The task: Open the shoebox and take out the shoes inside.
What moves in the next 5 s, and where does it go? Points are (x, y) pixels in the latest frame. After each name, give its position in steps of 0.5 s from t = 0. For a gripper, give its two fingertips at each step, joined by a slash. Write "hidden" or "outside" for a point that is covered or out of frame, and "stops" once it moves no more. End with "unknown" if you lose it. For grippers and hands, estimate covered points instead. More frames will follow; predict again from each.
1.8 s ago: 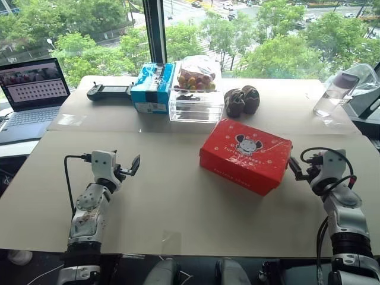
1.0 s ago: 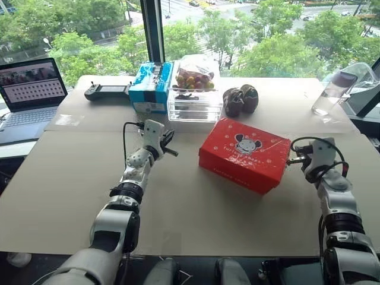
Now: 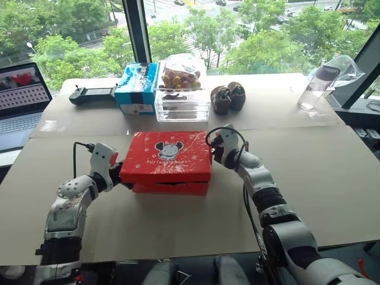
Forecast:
red shoebox: (167, 162) (164, 165) (161, 167) (161, 166) (160, 164) (159, 164) (159, 164) (159, 163) stops
white sneaker with brown stripes: hidden hidden hidden hidden (164, 157) (164, 157) (164, 157) (162, 156) (159, 143) (220, 65) (245, 110)
left gripper: (126, 161)/(128, 167) (111, 167)/(112, 170) (101, 174)/(102, 176) (99, 189)/(100, 190) (96, 196)/(100, 200) (83, 164)/(98, 179) (77, 153)/(97, 171) (76, 151)/(97, 171) (81, 147)/(101, 168) (87, 144)/(106, 164) (96, 146)/(112, 166)
right gripper: (210, 144)/(211, 150) (221, 164)/(221, 167) (219, 175)/(218, 178) (201, 147)/(200, 150) (191, 109)/(190, 113) (181, 127)/(181, 141) (170, 149)/(172, 165) (161, 157)/(164, 167) (159, 141)/(161, 148) (222, 67)/(225, 75) (253, 105)/(253, 112)

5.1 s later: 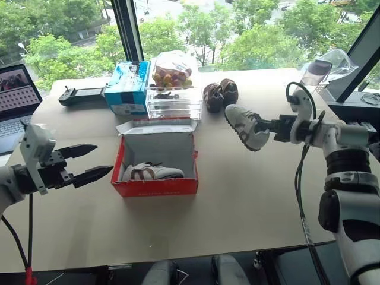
white sneaker with brown stripes: (246, 127) (245, 137) (244, 148) (243, 150) (243, 150) (243, 150) hidden hidden hidden hidden hidden
left gripper: (98, 147)/(113, 167) (98, 146)/(114, 166) (97, 146)/(114, 166) (94, 148)/(114, 168) (91, 148)/(112, 168) (91, 147)/(112, 168) (88, 148)/(110, 167) stops
right gripper: (255, 120)/(254, 127) (216, 130)/(215, 137) (178, 141)/(176, 146) (182, 155)/(176, 171) (178, 160)/(172, 177) (173, 160)/(167, 178) (170, 155)/(162, 177) (168, 162)/(166, 183) (168, 164)/(166, 185) (167, 163)/(164, 184) (166, 163)/(162, 182)

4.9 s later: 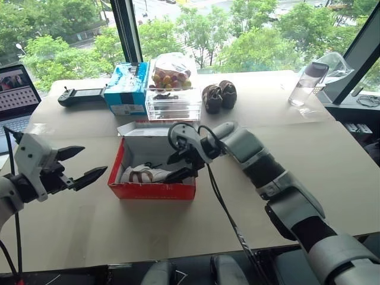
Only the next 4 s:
white sneaker with brown stripes: (151, 176) (151, 176) (151, 176) (149, 172) (143, 147) (235, 92) (279, 123) (277, 136) (278, 138)
left gripper: (85, 147)/(107, 166) (86, 145)/(109, 165) (86, 145)/(109, 165) (85, 145)/(108, 165) (89, 143)/(111, 163) (103, 138)/(121, 158) (113, 135)/(130, 156) (112, 138)/(128, 159) (62, 153)/(87, 159)
right gripper: (166, 163)/(162, 182) (166, 160)/(160, 182) (165, 160)/(160, 182) (165, 165)/(159, 179) (162, 143)/(156, 154) (242, 86)/(242, 104) (274, 128)/(270, 140) (279, 142)/(264, 159) (283, 148)/(263, 151)

